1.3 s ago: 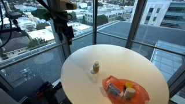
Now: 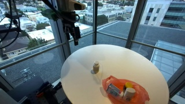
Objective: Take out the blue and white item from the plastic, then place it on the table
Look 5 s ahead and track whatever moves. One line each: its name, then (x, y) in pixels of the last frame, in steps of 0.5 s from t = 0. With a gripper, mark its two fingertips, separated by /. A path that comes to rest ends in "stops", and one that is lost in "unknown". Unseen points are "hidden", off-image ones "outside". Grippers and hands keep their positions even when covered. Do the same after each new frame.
blue and white carton: (114, 90) (114, 90) (114, 90) (114, 90) (114, 90) (114, 90) (114, 90) (114, 90) (114, 90) (115, 88) (117, 86)
gripper: (76, 46)/(69, 41) (88, 50)/(83, 44) (95, 59)/(93, 50) (95, 59)/(93, 50) (102, 65)/(100, 55) (112, 82)/(112, 69) (115, 96)/(116, 81) (112, 98)/(114, 85) (112, 94)/(114, 82) (112, 94)/(114, 83) (114, 91)/(114, 86)

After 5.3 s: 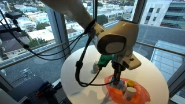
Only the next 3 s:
blue and white carton: (117, 84) (112, 73) (102, 68) (98, 70) (100, 76) (100, 80) (100, 81)
gripper: (115, 85)/(115, 80) (110, 73)/(110, 68) (97, 68)/(96, 64) (96, 71)/(95, 67) (98, 78)/(97, 74) (99, 83)/(98, 76) (94, 79)/(92, 69)

